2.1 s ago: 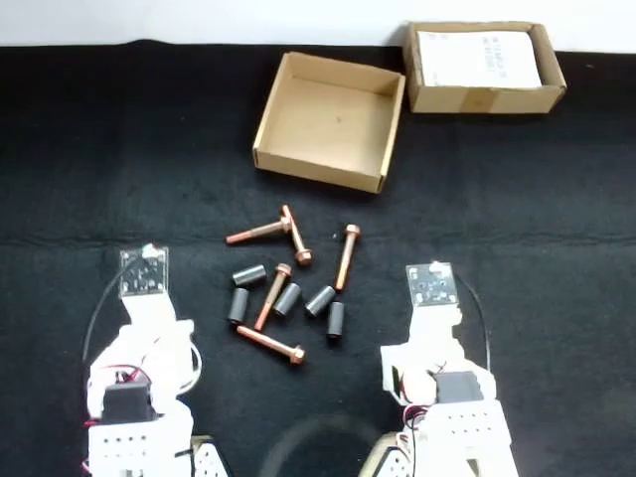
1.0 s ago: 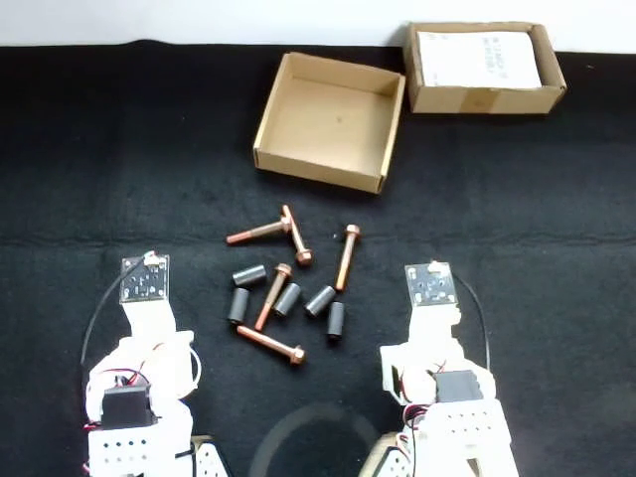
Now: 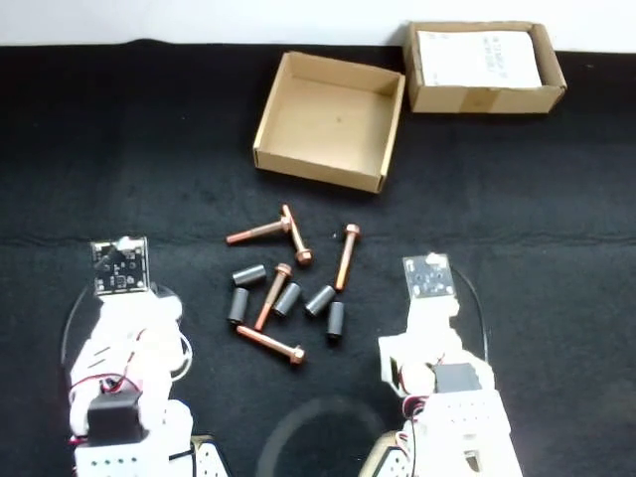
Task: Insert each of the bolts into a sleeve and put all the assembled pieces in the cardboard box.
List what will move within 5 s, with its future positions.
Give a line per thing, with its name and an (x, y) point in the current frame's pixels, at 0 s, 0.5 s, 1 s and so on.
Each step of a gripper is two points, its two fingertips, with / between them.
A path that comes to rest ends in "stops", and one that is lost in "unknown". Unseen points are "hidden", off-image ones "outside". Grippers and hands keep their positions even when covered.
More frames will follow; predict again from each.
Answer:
left gripper: (149, 285)/(159, 284) (137, 297)/(159, 296) (126, 305)/(144, 303) (145, 324)/(165, 323) (150, 331)/(172, 331) (155, 338)/(177, 338) (160, 343)/(182, 343) (165, 346)/(187, 346) (165, 337)/(187, 337) (168, 298)/(190, 299) (226, 276)/(247, 284)
right gripper: (410, 346)/(419, 345) (411, 310)/(425, 308) (411, 293)/(433, 291) (387, 283)/(415, 279) (350, 296)/(379, 288) (331, 308)/(360, 297) (322, 318)/(348, 305) (329, 320)/(348, 311) (344, 298)/(363, 292) (393, 242)/(413, 240) (440, 243)/(463, 245)

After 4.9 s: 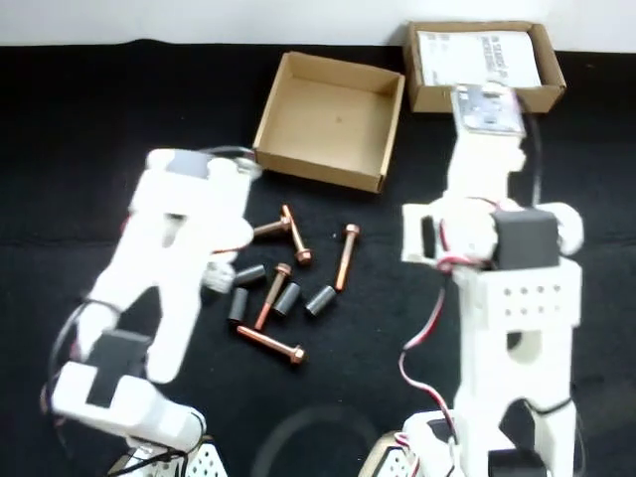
copper flange bolt: (347, 256) (347, 256) (347, 256) (347, 256) (347, 256) hidden (333, 175) (289, 97) (246, 117) (221, 209) (226, 226)
black cylindrical sleeve: hidden hidden hidden hidden hidden hidden hidden (376, 254) (356, 226) (332, 200) (312, 191)
left gripper: (211, 276)/(233, 284) (285, 274)/(306, 285) (306, 262)/(326, 271) (327, 250)/(347, 258) (341, 239)/(358, 246) (343, 231)/(356, 236) (334, 171)/(347, 175) (284, 79)/(300, 81) (238, 91)/(257, 94) (213, 183)/(232, 187) (219, 200)/(238, 203)
right gripper: (429, 236)/(452, 236) (485, 275)/(508, 281) (479, 282)/(502, 287) (474, 288)/(496, 293) (470, 292)/(492, 297) (470, 292)/(492, 297) (430, 293)/(451, 294) (378, 272)/(399, 267) (345, 230)/(367, 225) (317, 195)/(342, 196) (296, 188)/(322, 187)

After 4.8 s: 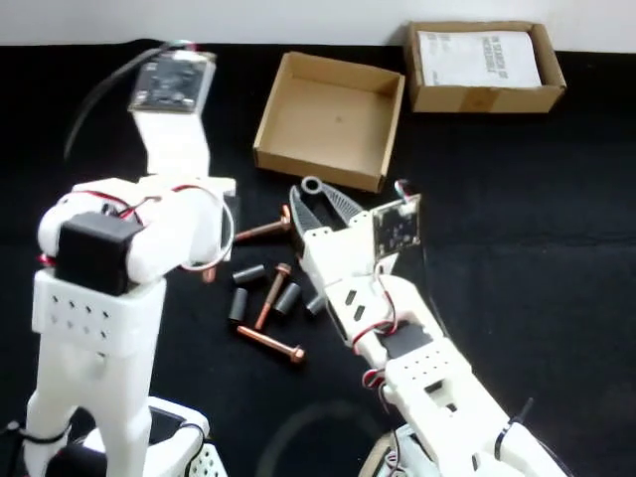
copper flange bolt: (213, 236) (245, 209) (278, 182) (310, 154) (311, 160) (322, 186) (340, 225) (334, 216) (326, 184) (279, 225) (233, 266)
left gripper: (206, 211)/(225, 214) (238, 183)/(258, 187) (271, 155)/(291, 161) (304, 127)/(325, 134) (305, 135)/(325, 142) (316, 162)/(334, 173) (335, 201)/(352, 217) (326, 197)/(344, 209) (316, 162)/(337, 170) (267, 207)/(287, 213) (218, 252)/(237, 255)
right gripper: (295, 186)/(322, 185) (296, 192)/(322, 191) (297, 198)/(323, 197) (298, 204)/(323, 204) (298, 204)/(323, 204) (309, 207)/(334, 201) (326, 219)/(346, 197) (327, 216)/(346, 202) (338, 245)/(347, 243) (342, 255)/(355, 250) (346, 264)/(364, 257)

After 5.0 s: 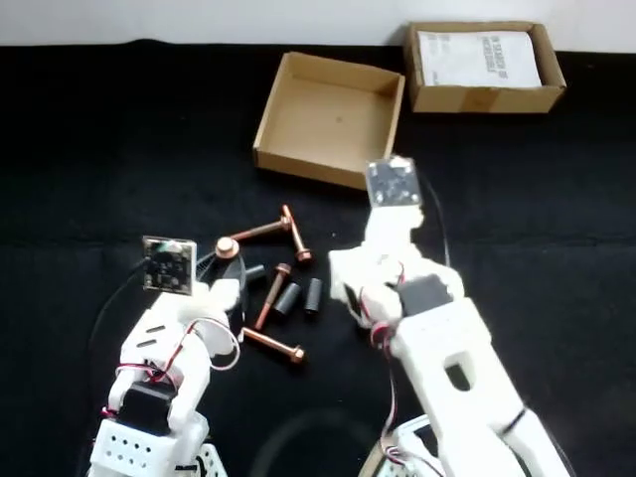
copper flange bolt: (233, 266) (236, 265) (236, 266) (236, 274) (236, 275) (235, 267) (234, 258) (237, 246) (236, 235) (235, 226) (235, 221)
left gripper: (218, 252)/(237, 255) (215, 255)/(235, 254) (215, 256)/(235, 255) (216, 263)/(236, 262) (216, 264)/(236, 263) (215, 258)/(235, 255) (215, 252)/(234, 247) (220, 238)/(238, 231) (220, 224)/(237, 217) (220, 215)/(236, 208) (219, 211)/(235, 204)
right gripper: (346, 264)/(364, 257) (348, 294)/(376, 285) (345, 317)/(375, 309) (347, 319)/(368, 312) (351, 280)/(366, 276) (349, 252)/(366, 248) (348, 223)/(366, 220) (366, 203)/(386, 202) (381, 199)/(404, 198) (383, 208)/(405, 199) (383, 202)/(403, 188)

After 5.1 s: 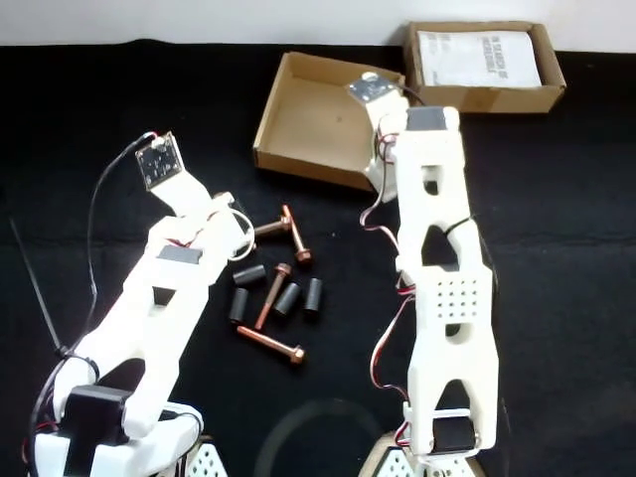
copper flange bolt: (235, 221) (230, 220) (229, 220) (229, 220) (230, 222) (231, 224) (231, 224) (223, 213) stops
left gripper: (219, 211)/(235, 203) (214, 210)/(230, 202) (213, 210)/(229, 202) (213, 210)/(229, 202) (214, 211)/(230, 203) (216, 213)/(231, 205) (216, 213)/(231, 205) (209, 202)/(224, 194) stops
right gripper: (383, 200)/(402, 186) (382, 203)/(402, 188) (389, 203)/(409, 187) (394, 212)/(413, 196) (392, 218)/(407, 200) (382, 218)/(393, 197) (364, 209)/(374, 187) (363, 209)/(373, 187) (362, 213)/(372, 192) (367, 205)/(379, 189) (366, 161)/(381, 153)

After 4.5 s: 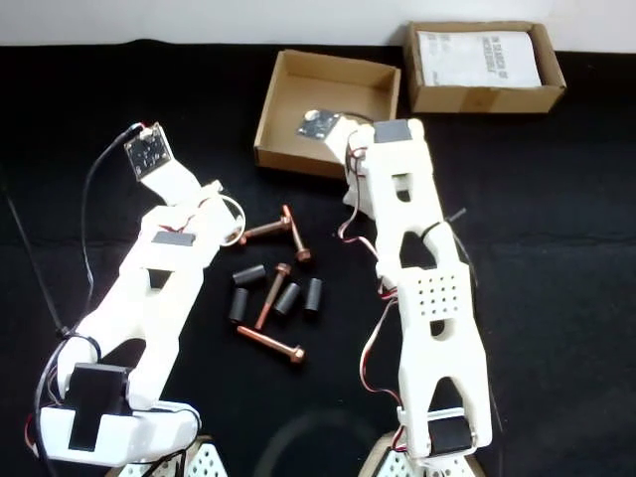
copper flange bolt: (227, 215) (227, 215) (227, 215) (221, 199) (208, 158) (215, 153) (235, 174) (267, 170) (303, 168) (323, 187) (327, 200)
black cylindrical sleeve: hidden hidden hidden hidden (371, 114) (365, 155) (355, 223) (351, 211) (334, 229) (332, 237) (335, 237)
left gripper: (212, 204)/(227, 196) (212, 204)/(227, 196) (212, 204)/(227, 197) (207, 187)/(222, 180) (194, 141)/(212, 137) (197, 134)/(218, 132) (212, 153)/(236, 152) (245, 152)/(266, 152) (288, 141)/(309, 144) (312, 160)/(333, 166) (317, 174)/(337, 181)
right gripper: (367, 205)/(379, 189) (366, 161)/(381, 153) (364, 118)/(384, 117) (362, 100)/(385, 103) (358, 123)/(384, 121) (349, 168)/(378, 165) (339, 229)/(368, 226) (334, 214)/(362, 211) (318, 239)/(344, 227) (317, 250)/(342, 234) (321, 250)/(345, 235)

